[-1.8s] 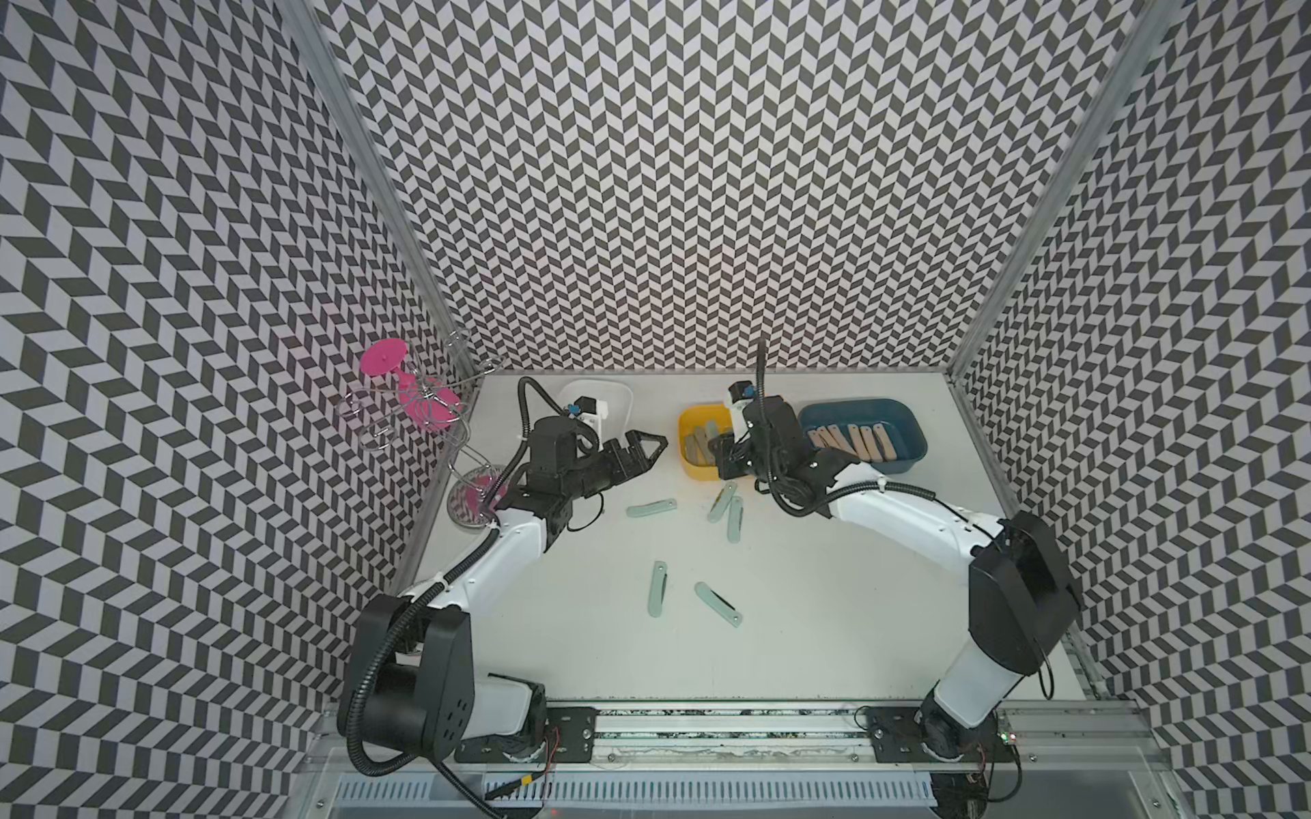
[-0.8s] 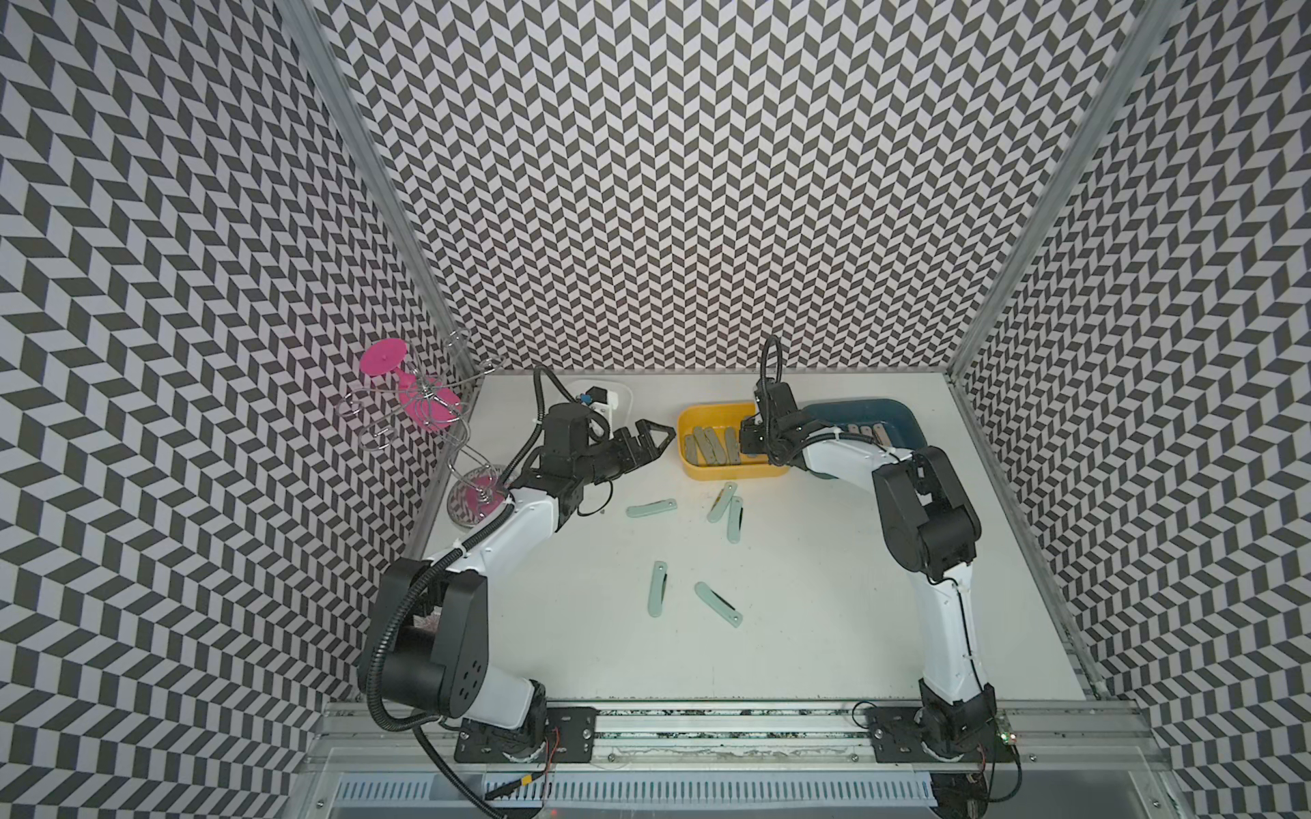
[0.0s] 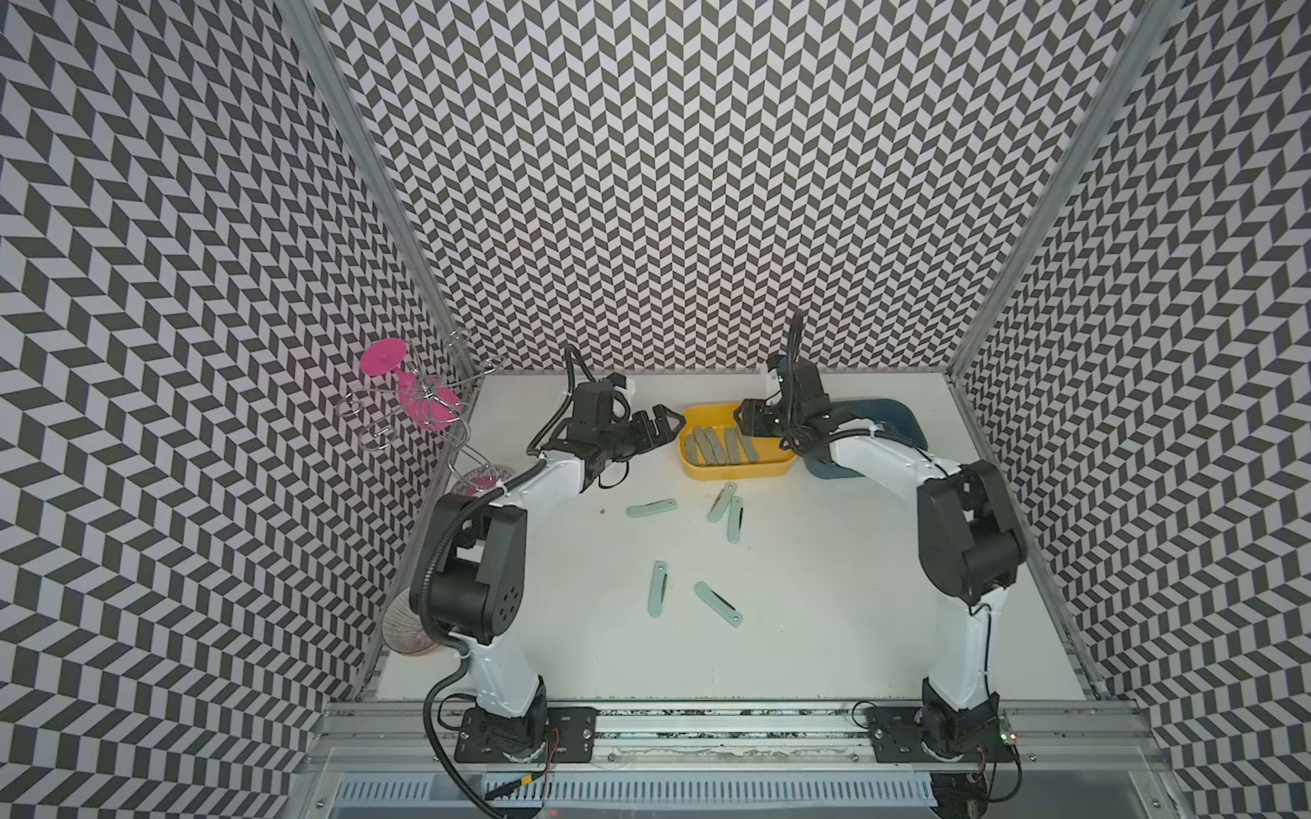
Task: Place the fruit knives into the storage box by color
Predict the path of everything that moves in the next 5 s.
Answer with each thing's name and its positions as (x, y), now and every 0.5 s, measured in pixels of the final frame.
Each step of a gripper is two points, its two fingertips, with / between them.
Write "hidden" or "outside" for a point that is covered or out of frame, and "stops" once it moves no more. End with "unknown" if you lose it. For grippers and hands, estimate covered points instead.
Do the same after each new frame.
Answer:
yellow storage box: (737, 440) (748, 439) (764, 438) (785, 437) (793, 436) stops
blue storage box: (862, 436) (870, 436) (886, 436) (907, 436) (916, 436) stops
white storage box: (588, 422) (588, 422) (587, 423) (586, 425) (586, 426) (586, 426) (637, 440) (659, 444) (669, 442) (678, 439) (680, 438)
olive green fruit knife: (748, 446) (755, 443) (770, 441) (789, 439) (797, 438) stops
robot's left gripper: (653, 435)/(685, 421) (680, 435)/(713, 423) (723, 434)/(756, 425) (712, 417)/(746, 408) (615, 393)/(652, 378) (637, 410)/(673, 399) (695, 455)/(731, 454) (640, 443)/(676, 435) (589, 470)/(622, 449) (622, 460)/(654, 443) (617, 462)/(650, 444)
robot's right gripper: (734, 414)/(758, 413) (785, 452)/(816, 455) (826, 451)/(857, 458) (822, 457)/(852, 464) (817, 460)/(846, 467) (821, 460)/(850, 466) (821, 463)/(849, 470) (790, 461)/(818, 466) (760, 481)/(789, 482) (752, 515)/(781, 513) (721, 525)/(749, 519)

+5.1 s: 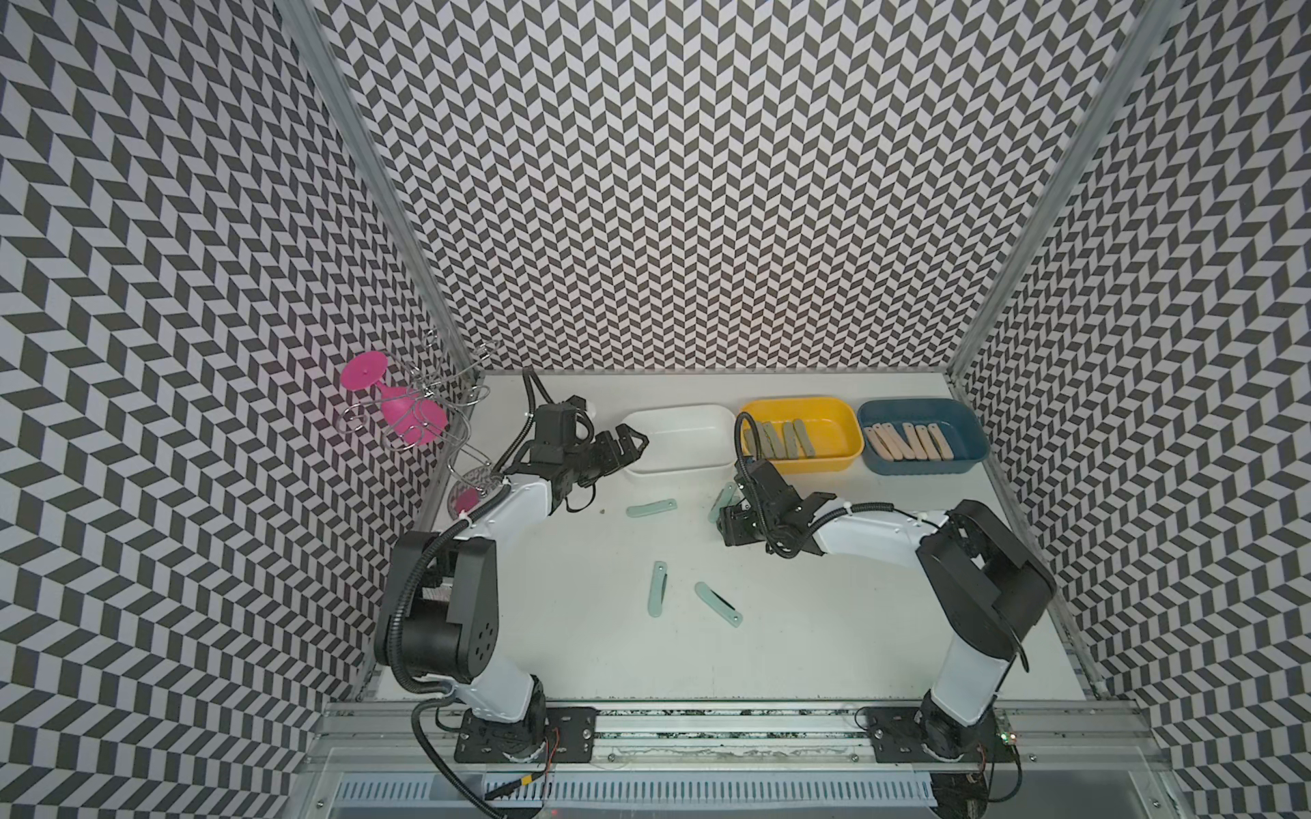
mint green fruit knife: (735, 520) hidden hidden hidden (748, 505) (741, 445) (715, 424) hidden hidden (707, 452) (707, 452)
robot's left gripper: (614, 459)/(647, 440) (611, 450)/(643, 432) (613, 453)/(645, 434) (622, 455)/(653, 437) (652, 458)/(683, 442) (670, 438)/(699, 421) (651, 422)/(677, 403) (654, 421)/(680, 402) (654, 422)/(680, 403) (646, 414)/(674, 397) (639, 471)/(668, 455)
robot's right gripper: (719, 524)/(746, 518) (728, 529)/(740, 525) (726, 524)/(741, 519) (734, 524)/(742, 521) (746, 522)/(754, 520) (733, 442)/(741, 441) (707, 428)/(714, 428) (710, 431)/(717, 431) (703, 429)/(714, 429) (700, 432)/(715, 430) (710, 535)/(733, 523)

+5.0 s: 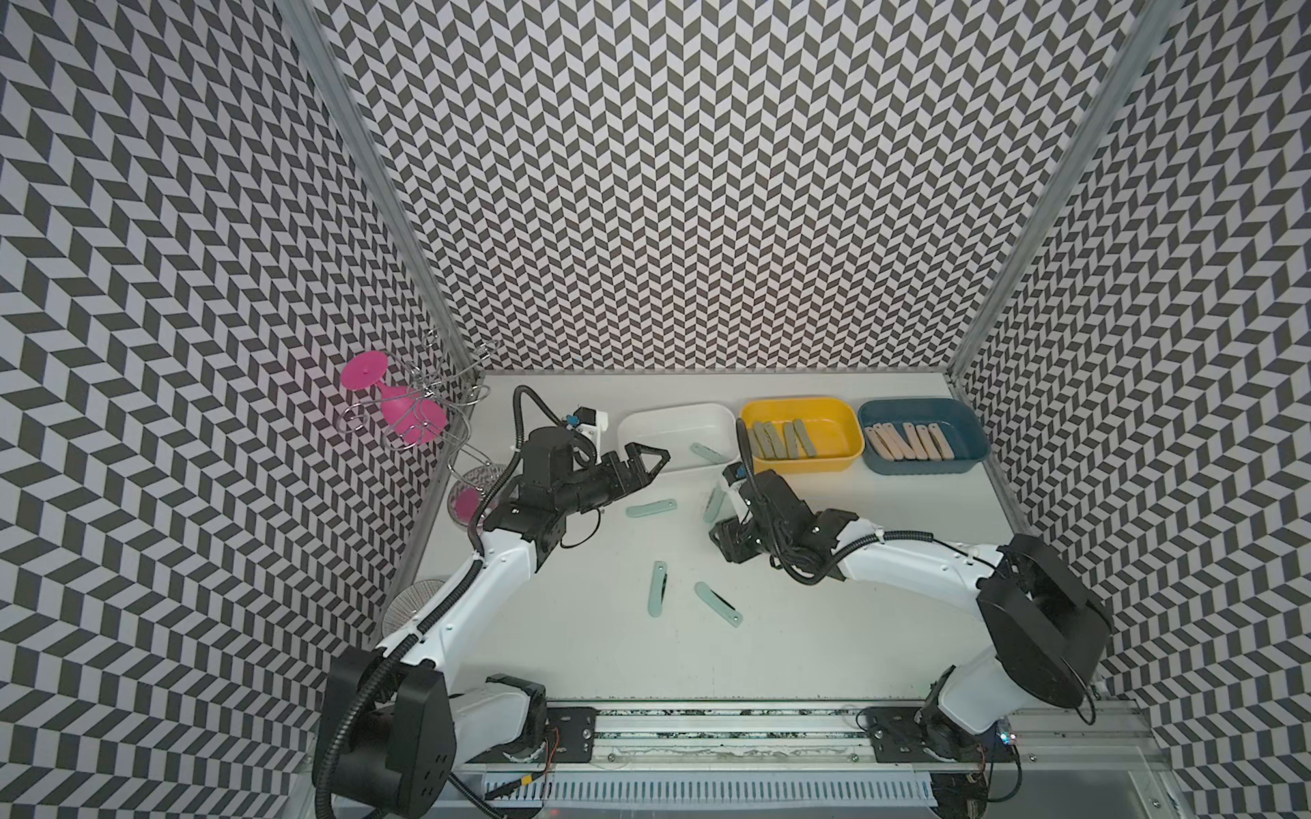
mint green fruit knife: (717, 602) (717, 602) hidden hidden hidden hidden hidden hidden hidden (678, 446) (678, 446)
robot's left gripper: (639, 471)/(668, 455) (647, 503)/(677, 488) (645, 505)/(676, 490) (646, 502)/(676, 487) (642, 473)/(671, 455) (643, 433)/(670, 414) (636, 420)/(660, 399) (637, 416)/(660, 395) (637, 415)/(660, 395) (635, 414)/(657, 394) (611, 462)/(637, 443)
robot's right gripper: (710, 535)/(733, 523) (711, 608)/(734, 587) (702, 603)/(714, 591) (699, 582)/(705, 577) (710, 523)/(716, 520) (710, 414)/(717, 413) (685, 416)/(691, 415) (679, 429)/(685, 428) (678, 434)/(685, 434) (675, 413)/(685, 411) (664, 505)/(684, 498)

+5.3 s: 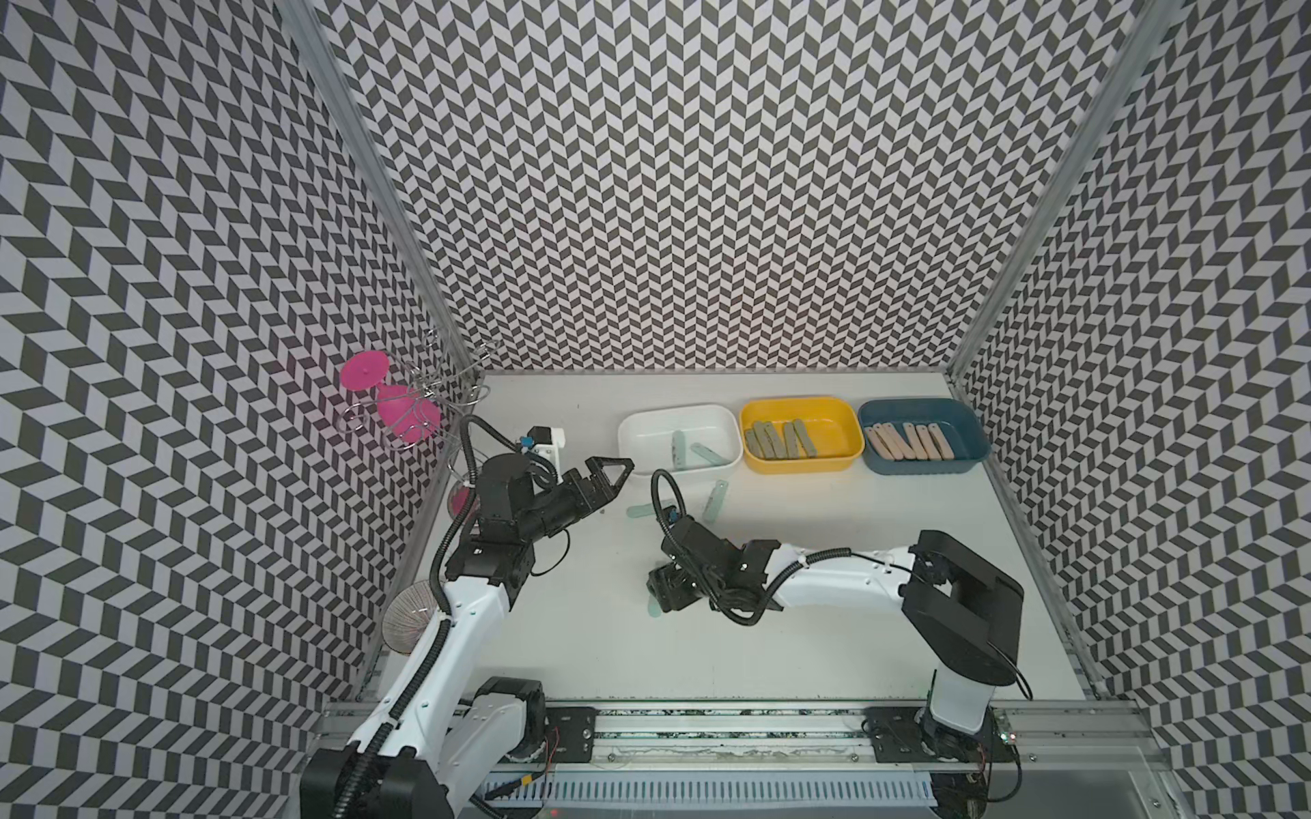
robot's left gripper: (603, 482)/(631, 463) (599, 485)/(627, 466) (598, 485)/(626, 465) (600, 487)/(628, 467) (602, 488)/(630, 467) (609, 486)/(635, 467) (614, 445)/(638, 426) (620, 423)/(643, 402) stops
robot's right gripper: (650, 583)/(681, 567) (639, 604)/(671, 586) (665, 580)/(680, 573) (665, 576)/(681, 567) (669, 571)/(677, 566) (675, 547)/(684, 543) (681, 456)/(690, 455) (664, 418)/(672, 418) (657, 433)/(664, 433) stops

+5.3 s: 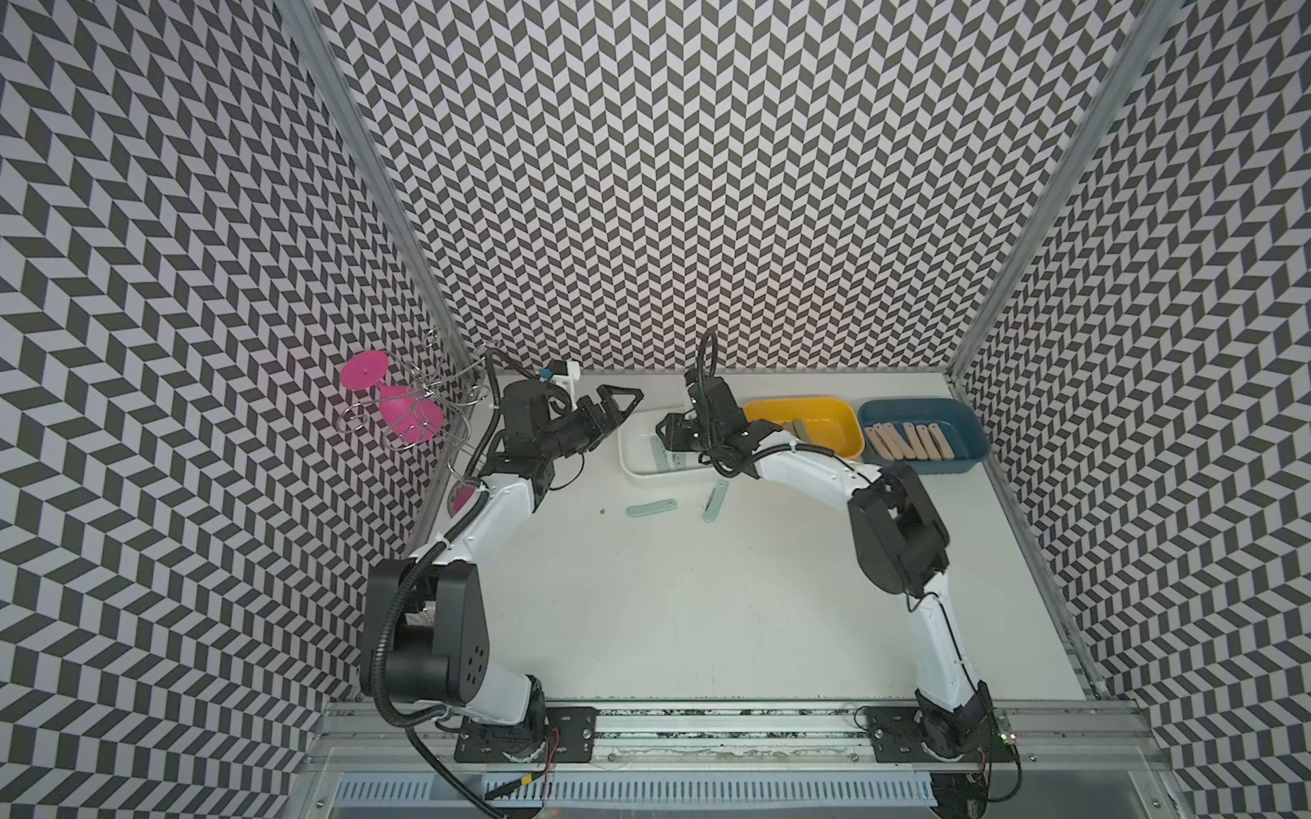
mint green fruit knife: (715, 500) hidden hidden hidden hidden (728, 510) (705, 460) (687, 421) (688, 430) stops
robot's left gripper: (620, 415)/(642, 395) (618, 456)/(644, 438) (626, 462)/(654, 445) (629, 463)/(656, 446) (632, 466)/(659, 450) (635, 471)/(663, 455) (637, 447)/(663, 430) (620, 422)/(645, 401) stops
robot's right gripper: (658, 427)/(673, 427) (707, 492)/(734, 490) (702, 501)/(734, 500) (697, 504)/(719, 500) (725, 523)/(734, 522) (731, 534)/(739, 533) (715, 474)/(723, 473) (682, 422)/(689, 421) (688, 429)/(694, 428) stops

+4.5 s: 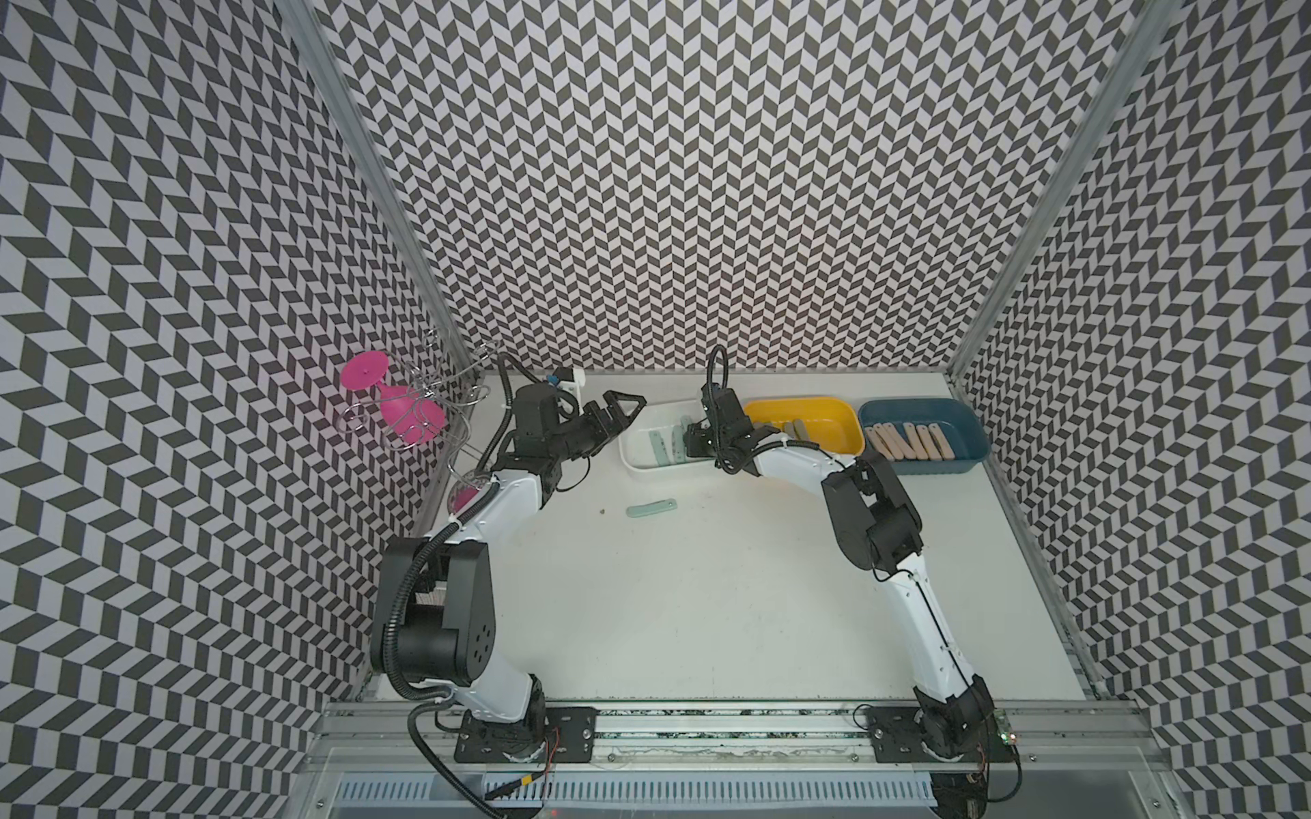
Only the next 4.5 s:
robot's left gripper: (620, 422)/(644, 401) (621, 422)/(644, 401) (620, 423)/(643, 403) (614, 474)/(640, 452) (620, 502)/(650, 481) (649, 517)/(681, 502) (697, 549)/(733, 543) (640, 478)/(674, 465) (617, 476)/(649, 460) (608, 477)/(640, 461)
robot's right gripper: (686, 435)/(694, 435) (682, 434)/(696, 434) (680, 397)/(701, 396) (679, 500)/(702, 494) (683, 518)/(705, 511) (718, 525)/(741, 520) (736, 525)/(759, 522) (707, 517)/(733, 512) (664, 511)/(689, 502) (649, 539)/(670, 526)

